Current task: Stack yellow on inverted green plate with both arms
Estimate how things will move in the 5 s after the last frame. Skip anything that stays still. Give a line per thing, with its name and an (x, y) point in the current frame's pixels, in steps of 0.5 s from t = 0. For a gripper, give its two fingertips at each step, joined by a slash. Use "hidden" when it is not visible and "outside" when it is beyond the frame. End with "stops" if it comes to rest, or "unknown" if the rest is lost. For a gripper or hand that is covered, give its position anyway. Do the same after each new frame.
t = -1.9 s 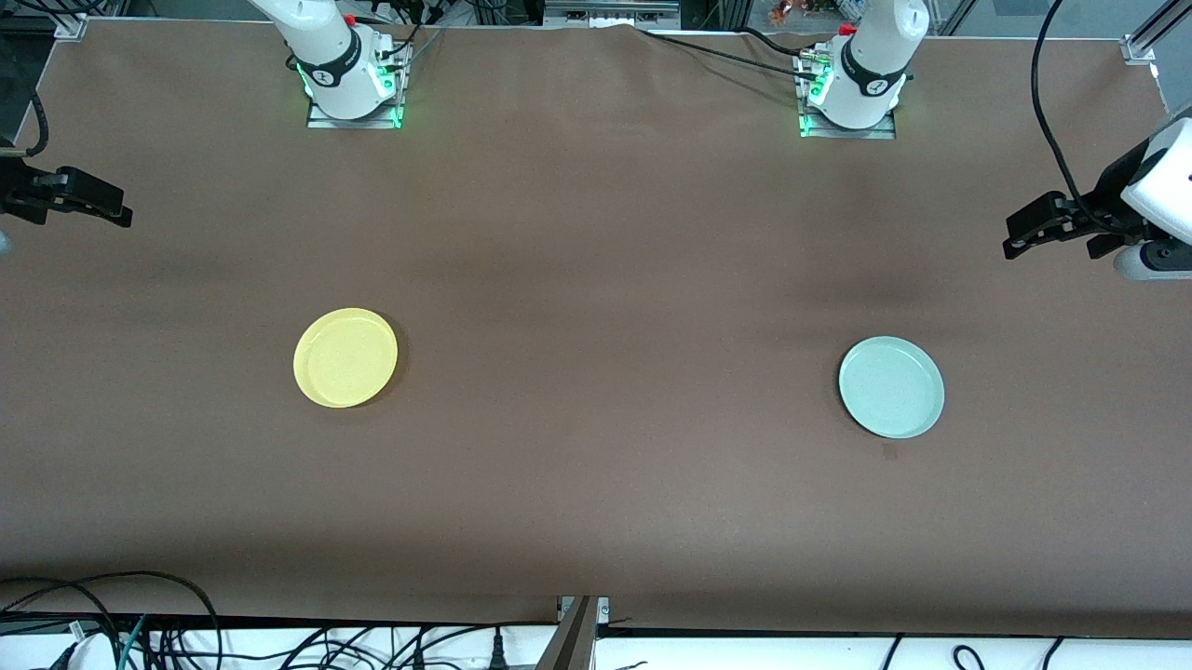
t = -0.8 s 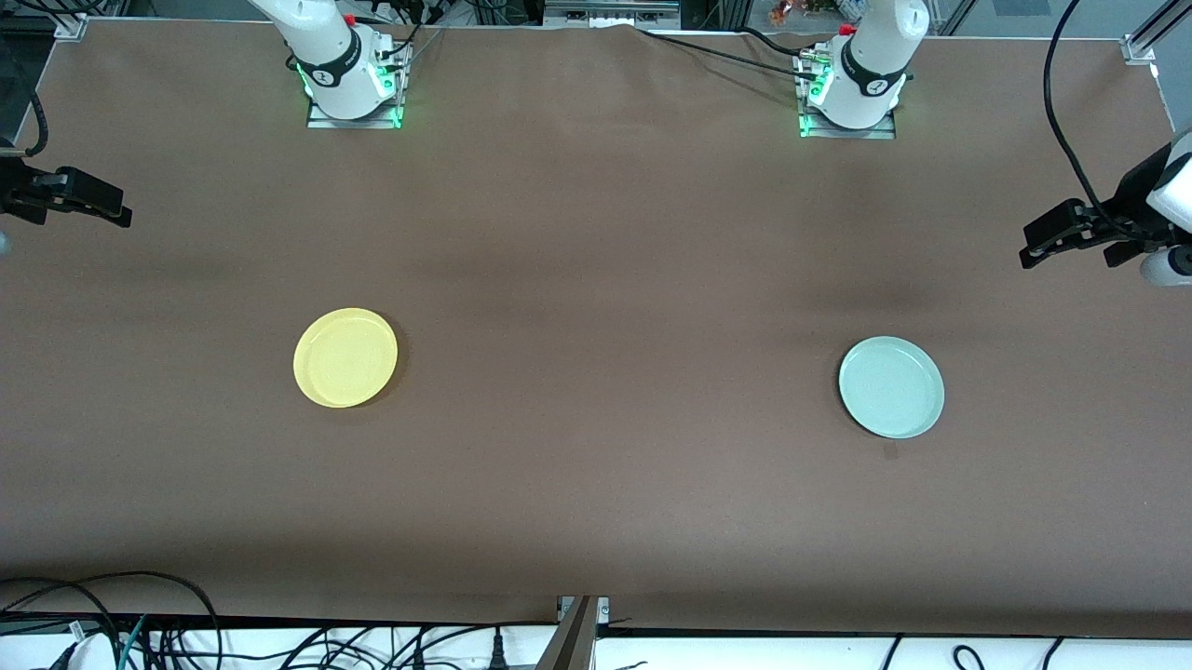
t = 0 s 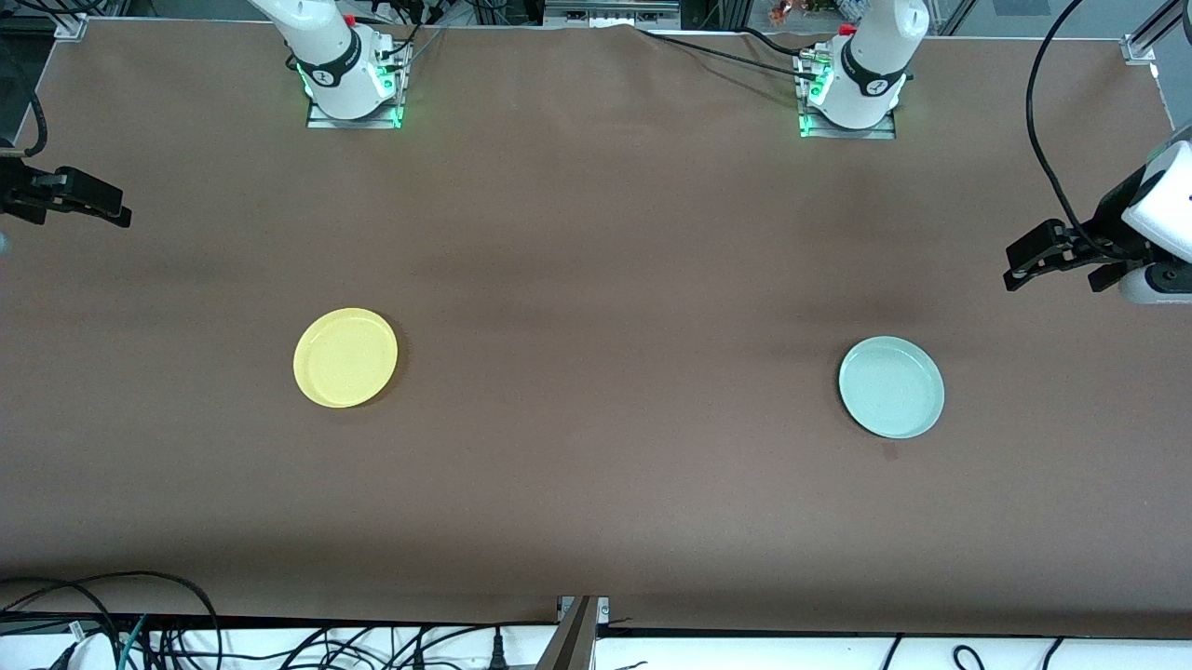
robot's left gripper: (1010, 283)/(1088, 283) (1010, 283)/(1088, 283) (1011, 283)/(1088, 283) (1009, 276)/(1086, 275) (1011, 275)/(1088, 275) (1010, 277)/(1087, 276) (1006, 281)/(1081, 280) (1004, 286)/(1079, 285) (995, 294)/(1070, 295) (980, 309)/(1051, 309) (957, 323)/(1025, 322)

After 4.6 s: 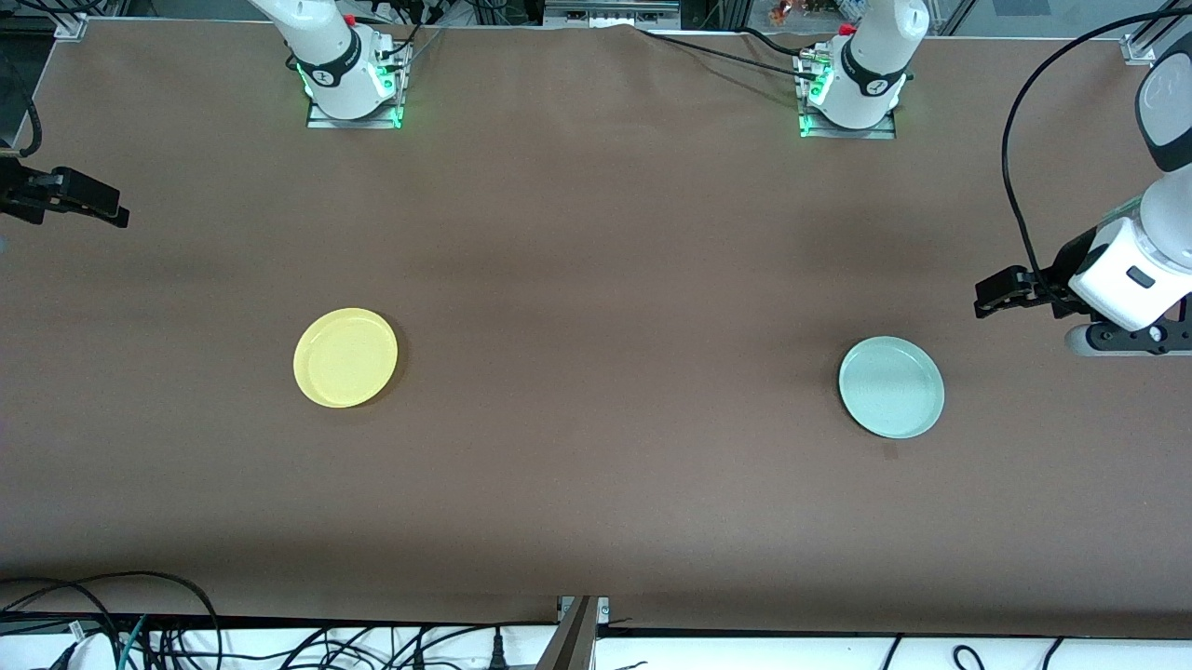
robot's left gripper: (979, 310)/(1050, 309) (956, 325)/(1022, 325) (945, 342)/(1007, 340) (908, 381)/(961, 378) (935, 399)/(985, 394) (929, 394)/(978, 393) (931, 390)/(964, 390) (933, 388)/(957, 388) stops
robot's right gripper: (45, 216)/(122, 220) (45, 216)/(122, 220) (44, 216)/(122, 220) (44, 217)/(121, 220) (44, 217)/(121, 220) (44, 217)/(121, 220) (44, 217)/(121, 220) (55, 225)/(131, 228) (71, 238)/(143, 241) (105, 278)/(172, 282) (179, 342)/(233, 345)

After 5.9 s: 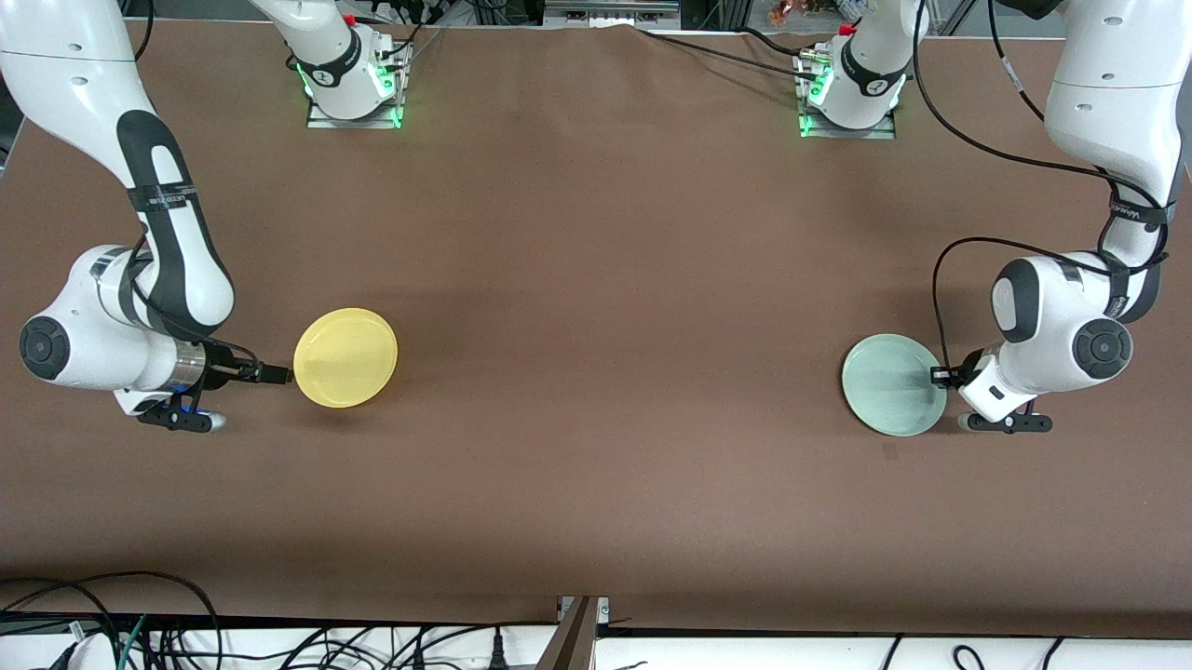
pale green plate: (894, 385) (846, 373) (797, 360) (744, 349) (666, 343) (650, 356) (639, 357) (627, 344) (611, 326) (604, 333) (603, 337)
robot's left gripper: (940, 382)/(941, 382) (938, 379)/(939, 379) (892, 358)/(893, 358) (790, 322)/(792, 322) (693, 315)/(694, 315) (668, 331)/(670, 331) (653, 329)/(654, 329) (638, 313)/(639, 312) (607, 278)/(615, 271) (551, 259)/(587, 242) (538, 302)/(582, 283)
robot's right gripper: (245, 369)/(288, 376) (253, 370)/(295, 378) (274, 361)/(314, 368) (280, 362)/(319, 364) (280, 360)/(317, 361) (295, 360)/(312, 361) (298, 360)/(310, 361) (304, 360)/(305, 360) (304, 360)/(305, 360) (300, 365)/(300, 365) (282, 361)/(283, 361)

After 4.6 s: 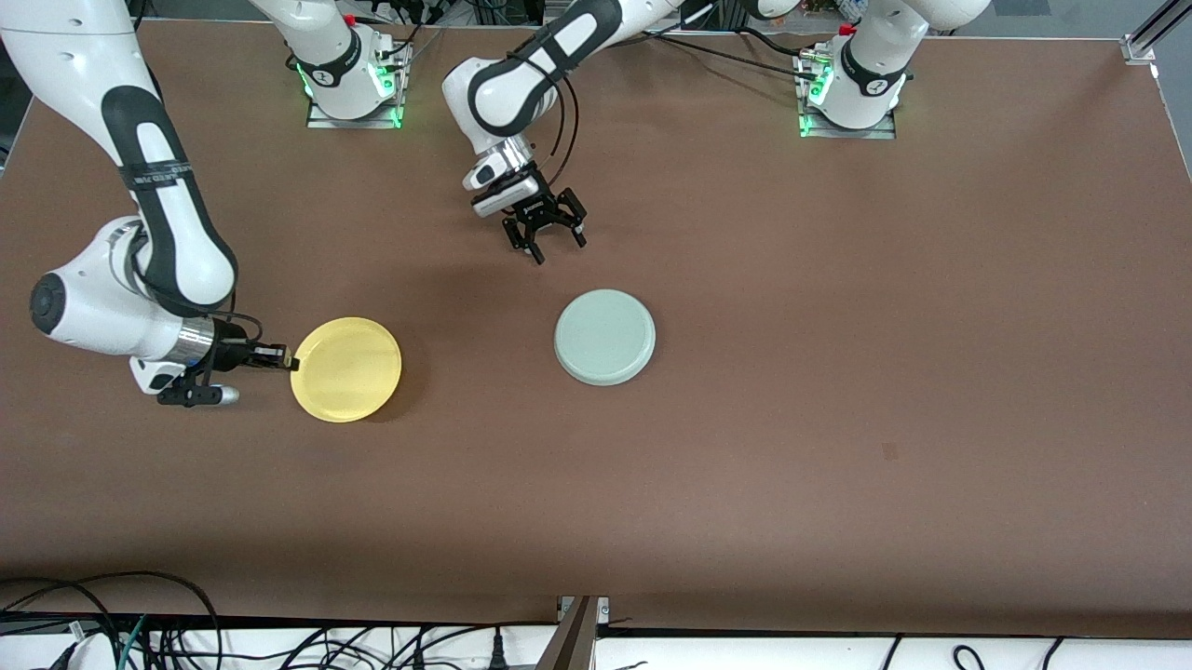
yellow plate: (346, 369) (371, 364) (432, 363) (517, 352) (607, 335) stops
robot's left gripper: (544, 262)/(582, 246) (545, 320)/(591, 299) (598, 371)/(645, 340) (685, 350)/(743, 323) (843, 310)/(917, 305) (997, 259)/(1076, 265) (998, 242)/(1073, 248) (1018, 243)/(1093, 247) (1030, 245)/(1107, 248) (1002, 246)/(1080, 253) (1006, 244)/(1084, 250)
robot's right gripper: (295, 365)/(295, 365) (283, 361)/(283, 361) (350, 361)/(351, 361) (477, 352)/(478, 352) (556, 328)/(557, 328) (555, 325)/(556, 325) (551, 322)/(553, 322) (500, 340)/(529, 342) (342, 350)/(395, 349) (211, 316)/(276, 318) (102, 255)/(179, 254)

